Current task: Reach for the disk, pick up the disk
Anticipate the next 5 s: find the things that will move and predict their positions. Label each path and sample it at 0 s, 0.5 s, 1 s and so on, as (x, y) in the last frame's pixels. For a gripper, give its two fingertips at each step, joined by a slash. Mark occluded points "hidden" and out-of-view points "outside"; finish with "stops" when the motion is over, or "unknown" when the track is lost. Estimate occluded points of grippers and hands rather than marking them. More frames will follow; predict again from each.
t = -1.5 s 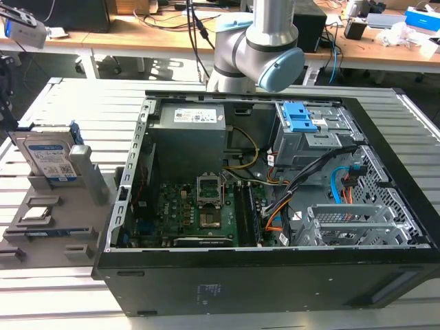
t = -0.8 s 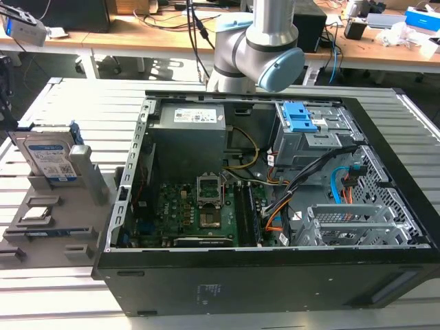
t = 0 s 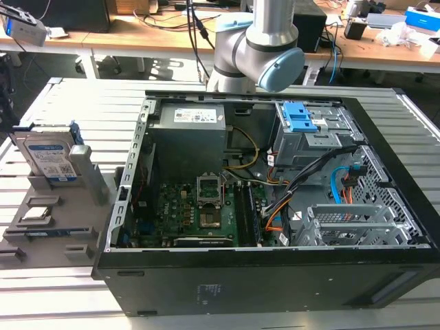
gripper: (8, 119)/(6, 122) (12, 112)/(1, 127) (14, 109)/(3, 124) (18, 104)/(8, 118) (21, 107)/(11, 121) (24, 112)/(14, 126) (28, 117)/(18, 132) (31, 123)/(22, 137) (33, 127)/(25, 141) (35, 129)/(26, 144) (35, 130)/(27, 144)

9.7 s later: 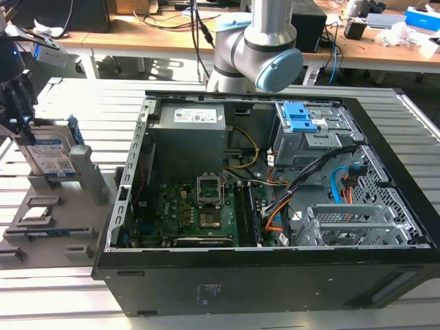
hard disk in blue caddy: (51, 150) (50, 148) (50, 147) (49, 145) (49, 144) (48, 141) (47, 138) (46, 135) (45, 131) (44, 128) (43, 124)
gripper: (32, 126)/(25, 136) (31, 125)/(25, 135) (31, 123)/(24, 133) (30, 121)/(24, 131) (29, 119)/(23, 129) (29, 117)/(22, 127) (27, 113)/(20, 123) (25, 109)/(19, 119) (24, 105)/(17, 115) (22, 101)/(14, 110) (19, 95)/(12, 105)

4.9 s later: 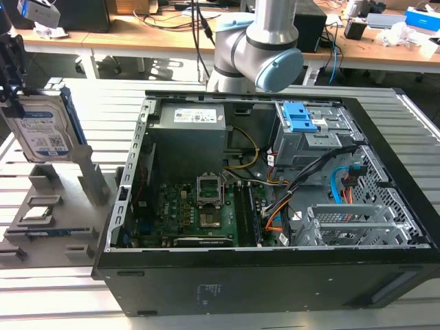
hard disk in blue caddy: (43, 125) (41, 119) (40, 113) (37, 107) (36, 103) (35, 99) (33, 95) (31, 90) (29, 85) (27, 80) (25, 74)
gripper: (20, 97)/(13, 107) (17, 90)/(9, 99) (13, 82)/(6, 92) (11, 77)/(3, 86) (9, 72)/(1, 81) (7, 67)/outside (6, 63)/outside (3, 57)/outside (0, 51)/outside outside outside

